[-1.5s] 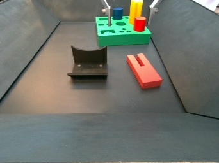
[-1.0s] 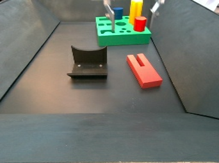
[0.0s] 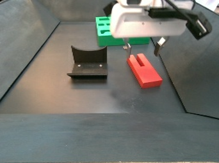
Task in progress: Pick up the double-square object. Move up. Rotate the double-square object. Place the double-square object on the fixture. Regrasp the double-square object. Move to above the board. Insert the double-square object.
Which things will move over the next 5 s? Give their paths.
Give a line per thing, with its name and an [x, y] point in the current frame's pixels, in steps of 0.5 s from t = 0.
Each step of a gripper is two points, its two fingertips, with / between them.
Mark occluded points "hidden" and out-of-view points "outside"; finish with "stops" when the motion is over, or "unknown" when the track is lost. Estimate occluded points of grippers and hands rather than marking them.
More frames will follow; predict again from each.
red slotted double-square block: [144, 71] [144, 71] [144, 71] [145, 70] [144, 70] [145, 66] [146, 60] [143, 53] [143, 50] [142, 50] [141, 50]
gripper: [129, 57]/[154, 56] [132, 65]/[155, 63] [133, 72]/[155, 69] [139, 73]/[149, 72] [139, 73]/[149, 72] [138, 73]/[147, 71] [139, 64]/[149, 63] [134, 57]/[146, 55] [134, 53]/[147, 53] [134, 52]/[147, 54] [135, 51]/[146, 55]

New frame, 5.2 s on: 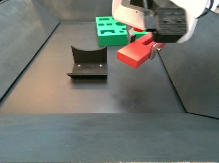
red slotted double-square block: [141, 50] [143, 50] [144, 50] [144, 51] [144, 51] [144, 52] [145, 52] [144, 55] [143, 62] [140, 71] [139, 76]
gripper: [135, 50]/[146, 55] [137, 50]/[144, 56] [139, 49]/[142, 56] [140, 50]/[140, 56] [143, 50]/[138, 56] [144, 51]/[136, 55] [146, 52]/[135, 54] [146, 53]/[134, 53] [145, 62]/[133, 62] [143, 72]/[132, 72] [148, 76]/[124, 77]

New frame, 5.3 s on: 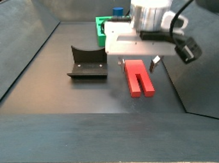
gripper: [149, 71]/[124, 71] [152, 59]/[125, 59] [153, 52]/[128, 55] [150, 51]/[130, 59] [146, 50]/[134, 61] [142, 49]/[139, 63] [137, 48]/[144, 63] [133, 49]/[149, 62] [130, 50]/[152, 61] [127, 52]/[154, 59] [126, 54]/[154, 56]

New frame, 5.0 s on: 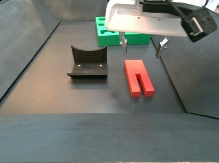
red slotted double-square block: [138, 78] [138, 78] [138, 78] [138, 77] [139, 74] [141, 63] [143, 50] [147, 34] [142, 21] [122, 17] [107, 16]
gripper: [126, 54]/[154, 56] [127, 58]/[154, 58] [126, 69]/[151, 69] [125, 76]/[149, 76] [131, 74]/[142, 75] [132, 64]/[144, 64] [133, 51]/[146, 52] [136, 35]/[150, 36] [131, 22]/[145, 24] [114, 18]/[126, 20] [101, 17]/[112, 19]

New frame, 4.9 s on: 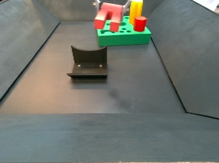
red slotted double-square block: [109, 16] [97, 15] [89, 15] [87, 16] [89, 19] [90, 33] [89, 48] [89, 51] stops
gripper: [103, 17]/[115, 19] [91, 16]/[103, 19] [81, 16]/[94, 18] [81, 15]/[94, 16] [81, 14]/[94, 15] [83, 29]/[95, 29] [83, 49]/[94, 49] [83, 51]/[94, 51] [75, 46]/[100, 46] [71, 27]/[99, 27] [68, 6]/[97, 6]

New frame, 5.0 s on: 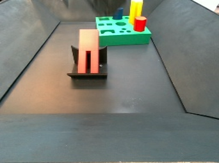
red slotted double-square block: [89, 51] [89, 51] [89, 51] [89, 51] [89, 51] [89, 51] [89, 51] [89, 51] [89, 50] [89, 49] [87, 34]
gripper: [68, 6]/[97, 6] outside outside outside outside outside outside [75, 15]/[102, 12] [76, 35]/[101, 33] [83, 38]/[94, 37] [81, 20]/[93, 19]

